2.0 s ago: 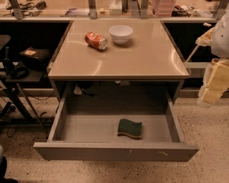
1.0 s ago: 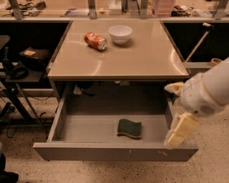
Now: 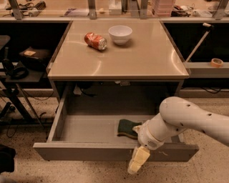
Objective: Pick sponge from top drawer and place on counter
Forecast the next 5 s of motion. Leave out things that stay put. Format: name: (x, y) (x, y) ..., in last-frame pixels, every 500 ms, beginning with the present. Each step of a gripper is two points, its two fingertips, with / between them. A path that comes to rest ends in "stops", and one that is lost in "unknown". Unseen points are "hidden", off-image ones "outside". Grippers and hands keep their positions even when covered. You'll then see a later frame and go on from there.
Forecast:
robot gripper: (131, 172)/(133, 129) (140, 145)/(144, 103) (140, 134)/(147, 93) (135, 128)/(146, 91) (133, 127)/(146, 91) (131, 134)/(145, 97) (127, 141)/(142, 104) (125, 140)/(141, 104) (125, 133)/(142, 97) (124, 131)/(141, 93) (124, 134)/(142, 97)

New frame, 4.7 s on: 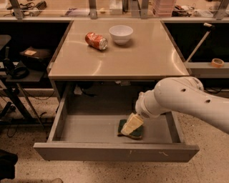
green and yellow sponge: (130, 129) (130, 129) (130, 129) (130, 129) (130, 129) (130, 129) (130, 129) (130, 128) (130, 127) (131, 124) (136, 121)
robot gripper: (123, 133)/(140, 94) (124, 134)/(143, 99) (125, 124)/(147, 93) (126, 127)/(148, 96) (125, 131)/(146, 99) (125, 134)/(144, 101) (125, 135)/(144, 102) (124, 136)/(142, 104) (125, 133)/(139, 108) (126, 129)/(135, 112) (130, 126)/(138, 112)

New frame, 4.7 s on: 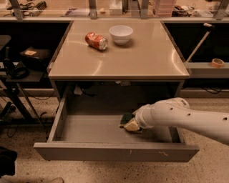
green and yellow sponge: (132, 123) (138, 120) (145, 101) (149, 82) (145, 76) (142, 62) (139, 48) (140, 42) (143, 54) stops
robot gripper: (126, 128)/(133, 113) (132, 126)/(140, 111) (138, 108)/(149, 91) (141, 89)/(155, 70) (137, 84)/(150, 68) (135, 69)/(145, 54) (133, 54)/(140, 40) (133, 48)/(141, 34) (136, 59)/(144, 46) stops

